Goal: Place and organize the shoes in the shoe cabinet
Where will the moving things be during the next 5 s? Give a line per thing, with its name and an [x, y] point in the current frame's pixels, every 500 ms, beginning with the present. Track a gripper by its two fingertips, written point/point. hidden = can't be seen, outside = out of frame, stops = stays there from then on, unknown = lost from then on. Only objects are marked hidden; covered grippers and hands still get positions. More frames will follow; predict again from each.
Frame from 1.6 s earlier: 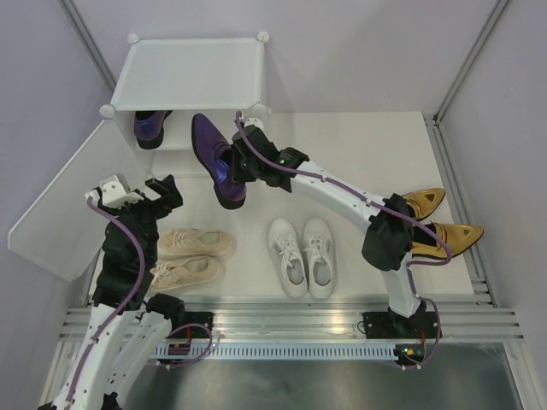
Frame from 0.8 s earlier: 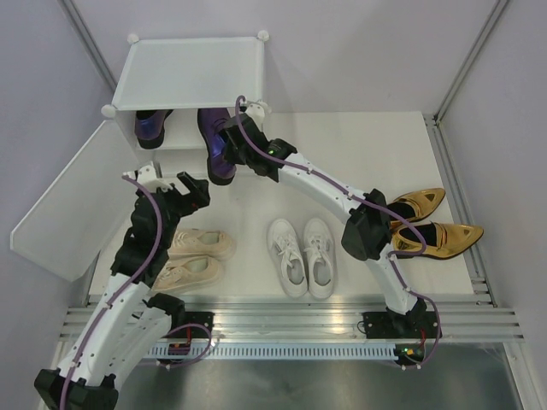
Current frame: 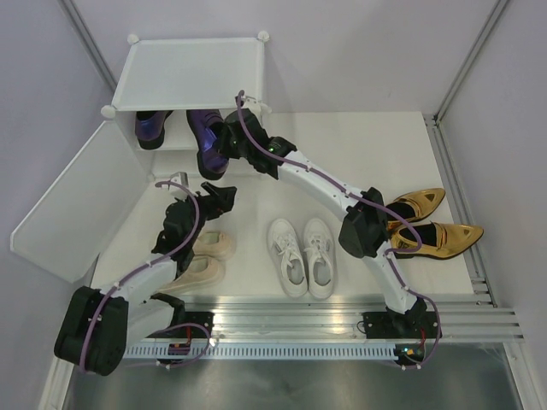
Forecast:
purple loafer: [208, 135] [190, 169] [172, 202] [171, 207] [172, 204] [172, 204] [172, 204] [169, 202] [168, 207] [170, 211] [190, 210]
robot's left gripper: [215, 194]/[234, 187] [212, 183]/[230, 177] [203, 177]/[221, 169] [198, 188]/[215, 178] [198, 207]/[207, 191] [197, 215]/[206, 198] [195, 203]/[203, 186] [196, 189]/[198, 186] [198, 190]/[198, 190] [200, 192]/[200, 192] [223, 207]/[223, 207]
robot's right gripper: [217, 143]/[221, 144] [208, 133]/[224, 137] [207, 140]/[223, 142] [236, 152]/[250, 150] [277, 180]/[290, 179] [278, 181]/[290, 180] [278, 182]/[291, 181] [279, 182]/[292, 181] [279, 182]/[292, 181] [283, 179]/[296, 179] [284, 188]/[298, 186]

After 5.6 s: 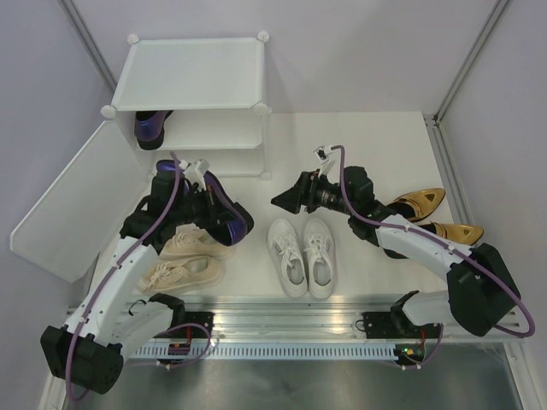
purple loafer: [207, 203] [213, 190] [219, 181] [228, 170] [233, 162] [229, 151] [230, 145] [231, 142] stops
robot's left gripper: [235, 216]/[235, 216] [239, 209]/[239, 209] [242, 204]/[242, 204] [243, 195]/[243, 195] [238, 185]/[238, 185] [236, 171]/[236, 171] [234, 160]/[240, 160] [228, 156]/[246, 157] [230, 151]/[251, 152] [229, 155]/[241, 157] [229, 159]/[238, 160]
robot's right gripper: [272, 201]/[285, 197] [253, 222]/[266, 213] [236, 225]/[248, 215] [230, 218]/[240, 211] [228, 208]/[236, 205] [226, 194]/[233, 194] [227, 185]/[232, 186] [229, 182]/[233, 183] [231, 177]/[235, 179] stops

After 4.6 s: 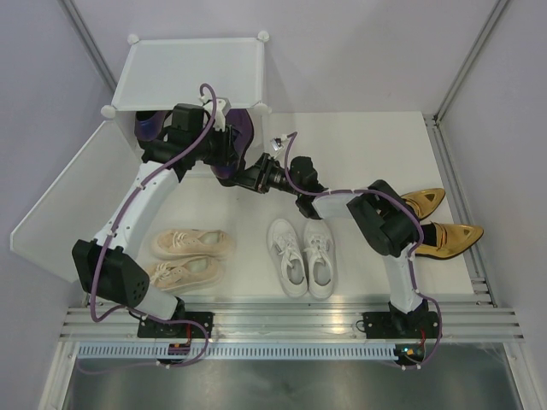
purple loafer: [231, 140] [228, 140] [223, 140] [219, 138] [207, 136] [189, 134] [189, 132] [190, 123] stops
robot's left gripper: [230, 156]/[239, 158] [228, 160]/[236, 162] [232, 162]/[232, 162] [228, 159]/[228, 159] [212, 155]/[212, 155] [192, 149]/[192, 149] [193, 146]/[193, 146] [194, 134]/[194, 134] [194, 133]/[194, 133] [190, 129]/[201, 134] [184, 127]/[206, 136]
robot's right gripper: [232, 178]/[235, 181] [234, 178]/[237, 181] [235, 175]/[239, 179] [236, 173]/[240, 178] [241, 174]/[246, 175] [250, 187]/[258, 185] [255, 192]/[264, 188] stops

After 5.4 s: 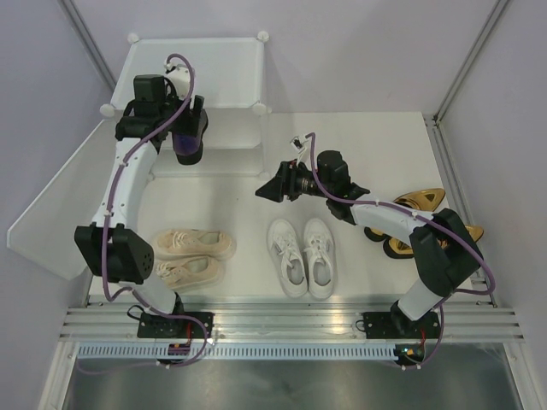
robot's left gripper: [175, 116]/[200, 123] [173, 147]/[201, 147] [179, 158]/[202, 156] [176, 150]/[197, 147] [174, 141]/[194, 139] [172, 146]/[198, 142] [176, 146]/[199, 143] [177, 143]/[199, 140] [176, 136]/[197, 135] [171, 135]/[193, 133] [171, 136]/[192, 134]

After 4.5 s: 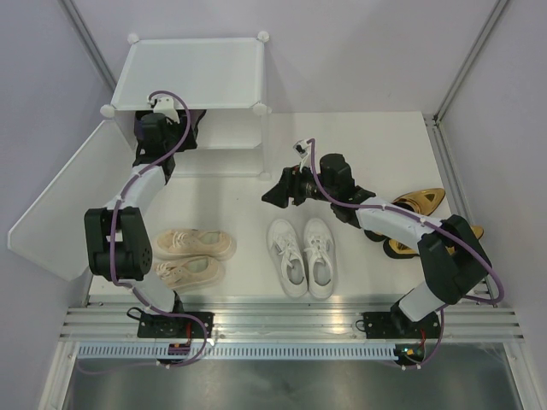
robot's left gripper: [171, 135]/[193, 133] [171, 136]/[192, 133] [170, 136]/[192, 134] [168, 137]/[190, 134] [159, 138]/[184, 134] [156, 142]/[183, 136] [152, 141]/[179, 132] [173, 157]/[203, 155] [140, 174]/[176, 169] [132, 177]/[168, 170] [134, 176]/[171, 170]
robot's right gripper: [264, 198]/[276, 192] [264, 197]/[276, 191] [263, 197]/[276, 191] [263, 197]/[276, 191] [264, 197]/[276, 191] [263, 198]/[276, 191] [263, 198]/[276, 191] [246, 213]/[260, 202] [221, 256]/[230, 238] [196, 249]/[205, 227] [200, 263]/[206, 243]

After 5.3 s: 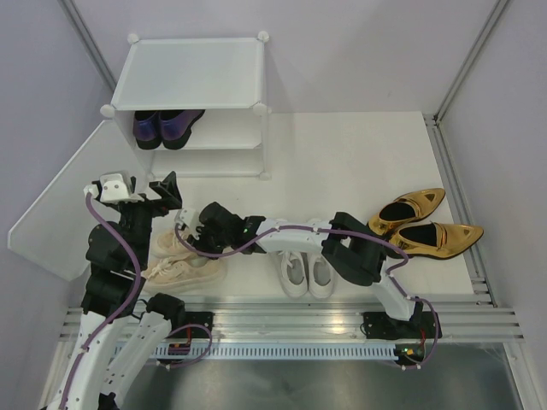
beige sneaker: [192, 244] [211, 236] [259, 213] [265, 212] stops
beige sneaker: [181, 273] [194, 257] [235, 222] [237, 221] [238, 221] [237, 221] [232, 218] [224, 214] stops
white sneaker: [287, 257] [290, 258] [302, 263] stops
white sneaker: [320, 258] [322, 260] [331, 268] stops
robot's left gripper: [136, 175]/[172, 171] [139, 175]/[175, 171] [146, 173]/[182, 171] [150, 172]/[186, 171] [151, 172]/[186, 170] [152, 172]/[187, 170] [154, 172]/[189, 171] [156, 171]/[191, 171] [162, 171]/[196, 171] [177, 174]/[209, 176] [187, 180]/[218, 182]
robot's right gripper: [200, 252]/[202, 249] [218, 240]/[218, 240] [264, 219]/[264, 219] [250, 220]/[271, 215] [255, 226]/[267, 221] [251, 250]/[267, 240] [244, 253]/[260, 241] [221, 253]/[235, 240] [227, 241]/[242, 229] [253, 165]/[278, 162] [274, 150]/[302, 152]

